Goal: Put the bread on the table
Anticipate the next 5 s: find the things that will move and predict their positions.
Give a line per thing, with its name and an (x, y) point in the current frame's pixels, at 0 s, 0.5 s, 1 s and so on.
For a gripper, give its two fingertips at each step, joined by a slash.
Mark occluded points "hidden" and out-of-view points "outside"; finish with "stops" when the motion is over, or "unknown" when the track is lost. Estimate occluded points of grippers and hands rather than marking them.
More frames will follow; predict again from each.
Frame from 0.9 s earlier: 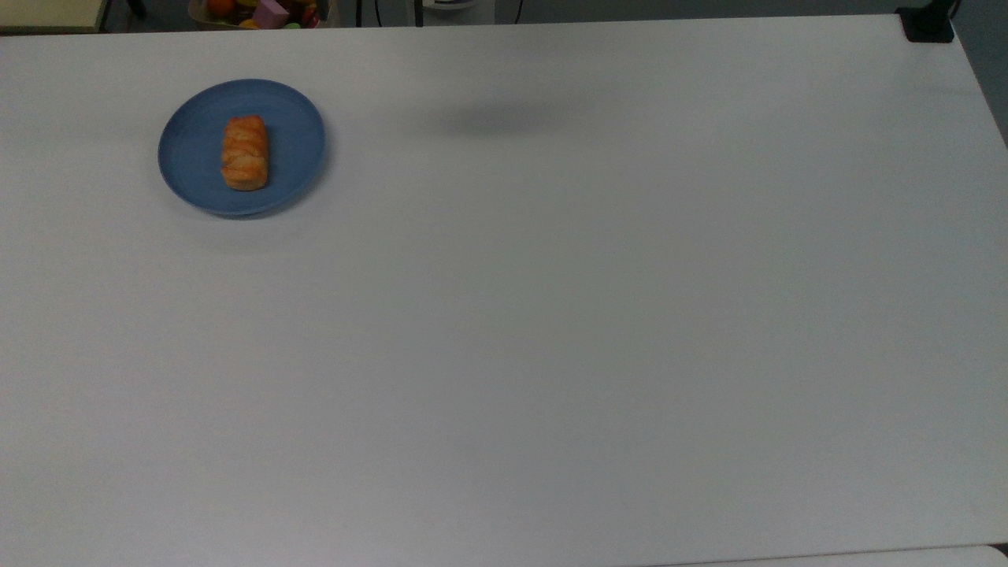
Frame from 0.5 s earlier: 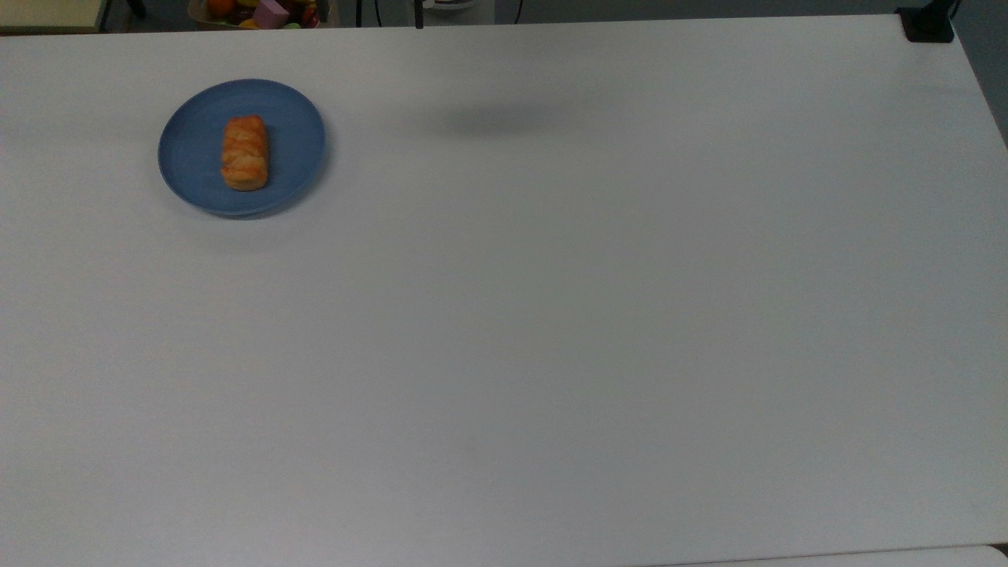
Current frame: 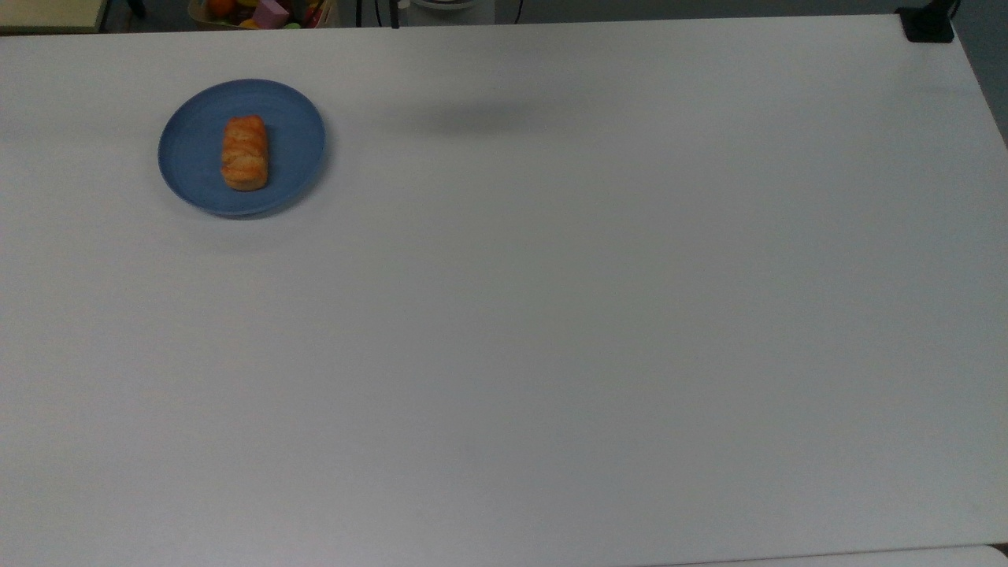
golden brown bread: (244, 153) (244, 153) (244, 153) (244, 153) (244, 153) (244, 153) (242, 153) (233, 142) (196, 110) (162, 94) (180, 166)
gripper: (302, 16)/(388, 24) outside/(289, 12) (125, 3)/(208, 16) (145, 64)/(219, 73) (190, 115)/(258, 120) (212, 150)/(273, 154) (228, 155)/(263, 158) (229, 151)/(256, 153) (187, 107)/(217, 109) (150, 84)/(184, 88) (176, 163)/(209, 170)

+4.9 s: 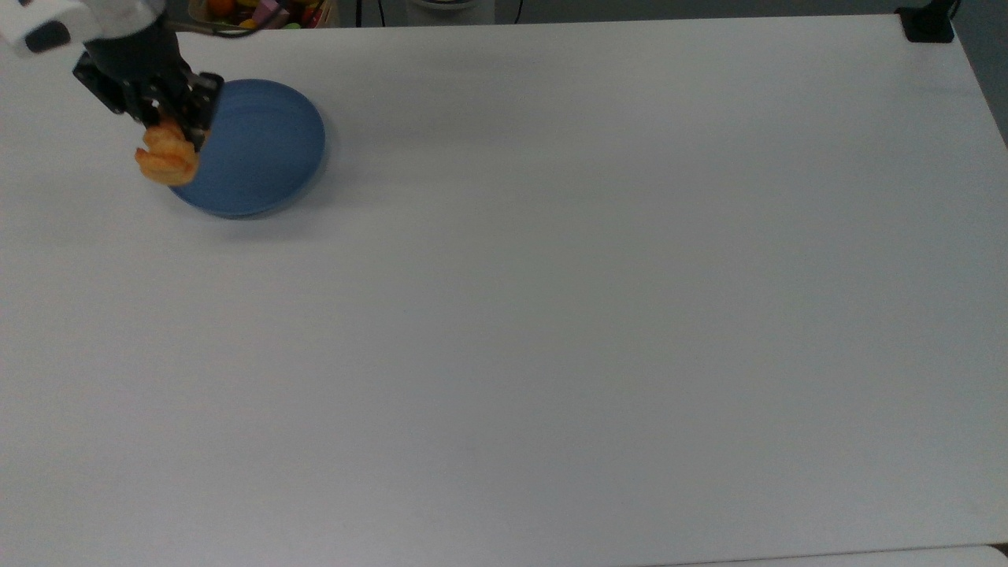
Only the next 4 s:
golden brown bread: (170, 143) (223, 262) (299, 339) (344, 371) (354, 384) stops
gripper: (163, 138)/(197, 144) (214, 263)/(247, 272) (286, 339)/(320, 346) (328, 371)/(366, 376) (326, 381)/(386, 389) (307, 371)/(383, 382) (289, 246)/(371, 259) (314, 98)/(398, 108) outside/(400, 7)

